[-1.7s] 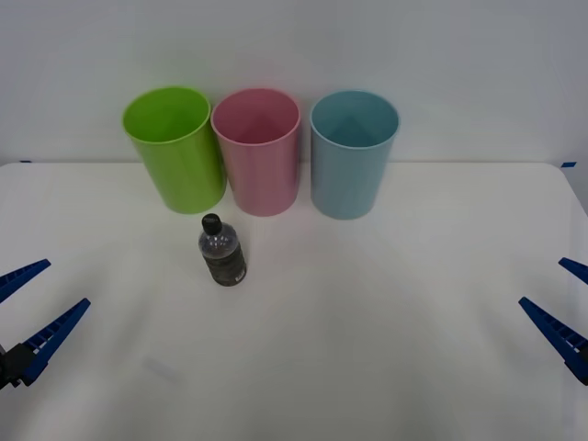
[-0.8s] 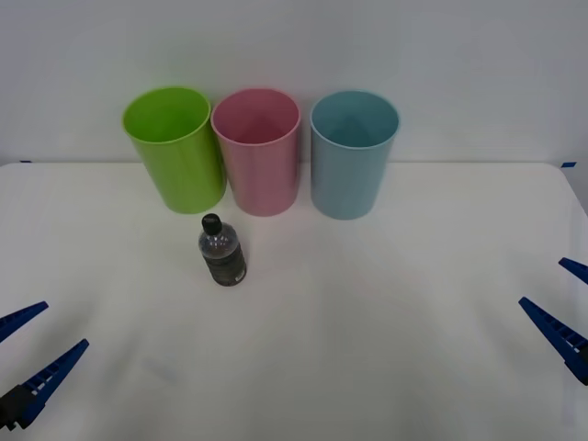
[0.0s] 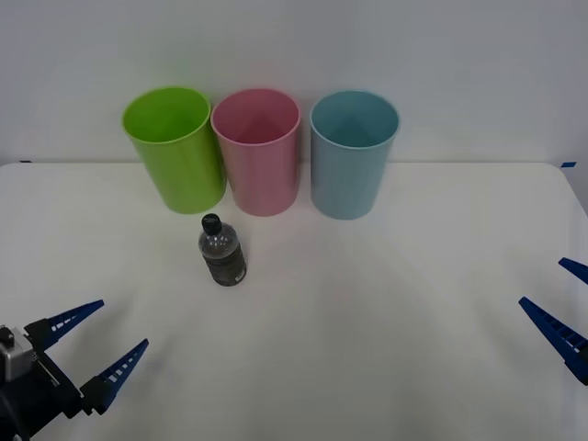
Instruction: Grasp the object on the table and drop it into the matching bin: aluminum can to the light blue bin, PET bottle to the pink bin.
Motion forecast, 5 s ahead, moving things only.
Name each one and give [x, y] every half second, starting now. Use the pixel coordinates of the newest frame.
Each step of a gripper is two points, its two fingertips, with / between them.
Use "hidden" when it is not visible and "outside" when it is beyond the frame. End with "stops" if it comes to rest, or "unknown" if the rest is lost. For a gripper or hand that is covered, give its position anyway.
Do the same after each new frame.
plastic bottle with black cap: [222, 253] [222, 253] [222, 253] [222, 253] [222, 253] [222, 253] [223, 253] [223, 255] [203, 255] [177, 207] [151, 159]
robot's left gripper: [144, 342]/[103, 306] [175, 318]/[134, 286] [202, 298]/[166, 270] [228, 283]/[192, 256] [240, 272]/[204, 245] [250, 267]/[214, 241] [253, 264]/[221, 242] [239, 255]/[231, 249] [220, 253]/[213, 247] [189, 230]/[181, 225] [168, 181]/[160, 177]

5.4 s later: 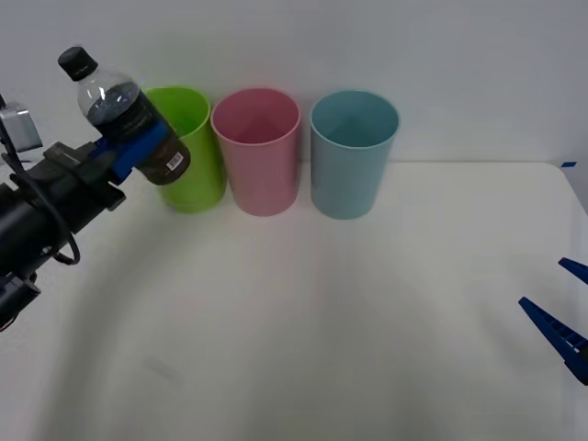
plastic bottle with black cap: [130, 121] [155, 73] [196, 53] [224, 41] [237, 37] [248, 68] [264, 139] [266, 161] stops
robot's left gripper: [157, 124]/[149, 122] [178, 75]/[168, 73] [217, 53]/[207, 51] [243, 41]/[233, 40] [254, 39]/[244, 37] [265, 40]/[234, 34] [274, 42]/[226, 35] [248, 60]/[202, 52] [207, 88]/[164, 78] [140, 144]/[98, 125] [81, 208]/[41, 178]

